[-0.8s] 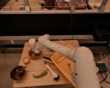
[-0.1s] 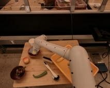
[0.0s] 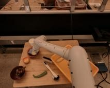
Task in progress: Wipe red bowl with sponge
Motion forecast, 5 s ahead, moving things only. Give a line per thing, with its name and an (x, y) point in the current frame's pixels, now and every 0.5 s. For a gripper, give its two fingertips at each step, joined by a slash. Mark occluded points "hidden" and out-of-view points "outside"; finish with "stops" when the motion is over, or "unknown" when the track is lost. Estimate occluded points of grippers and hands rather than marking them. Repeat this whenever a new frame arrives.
blue sponge: (32, 52) (32, 53) (34, 51) (35, 50) (33, 51) (30, 53) (34, 54) (36, 52) (35, 49) (32, 50) (31, 51)
red bowl: (33, 52) (33, 54) stops
robot's right gripper: (34, 53)/(33, 53) (34, 54)/(34, 54) (38, 53)/(38, 53) (37, 51)/(37, 51) (34, 51)/(34, 51) (32, 53)/(32, 54) (35, 56)/(35, 56) (39, 54)/(39, 54) (37, 50)/(37, 51) (35, 49)/(34, 52) (33, 51)/(32, 55)

